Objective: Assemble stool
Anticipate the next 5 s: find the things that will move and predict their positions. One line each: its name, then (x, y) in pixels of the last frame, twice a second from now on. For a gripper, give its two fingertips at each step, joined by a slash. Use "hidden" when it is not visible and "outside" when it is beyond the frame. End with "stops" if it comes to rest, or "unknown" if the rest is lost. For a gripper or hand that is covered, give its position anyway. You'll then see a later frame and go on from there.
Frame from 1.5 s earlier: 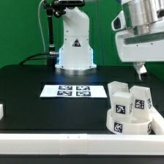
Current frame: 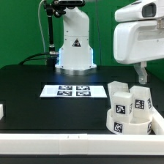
white stool leg: (141, 104) (141, 104) (141, 104) (140, 104) (141, 104) (143, 104) (144, 104) (145, 104) (146, 105) (147, 105) (149, 106)
gripper: (148, 82)/outside (148, 88)/outside (141, 97)/(157, 90) (143, 96)/(152, 93) (143, 96)/(152, 93) (140, 96)/(153, 94) (139, 95)/(155, 95) (138, 95)/(154, 95) (138, 95)/(152, 96) (141, 94)/(149, 97) (144, 94)/(148, 98)

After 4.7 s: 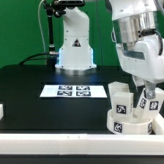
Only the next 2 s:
white stool leg: (148, 105) (149, 106) (149, 106) (144, 106) (143, 106)
round white stool seat: (130, 121) (130, 121) (129, 119) (126, 120) (125, 120)
white stool leg: (123, 108) (121, 108) (120, 104) (114, 104) (112, 104)
white stool leg: (120, 98) (121, 97) (126, 96) (125, 96) (125, 96)
gripper: (143, 94)/(149, 97) (145, 94)/(146, 98) (150, 94)/(145, 98) (153, 94)/(145, 98) (159, 79)/(148, 85)

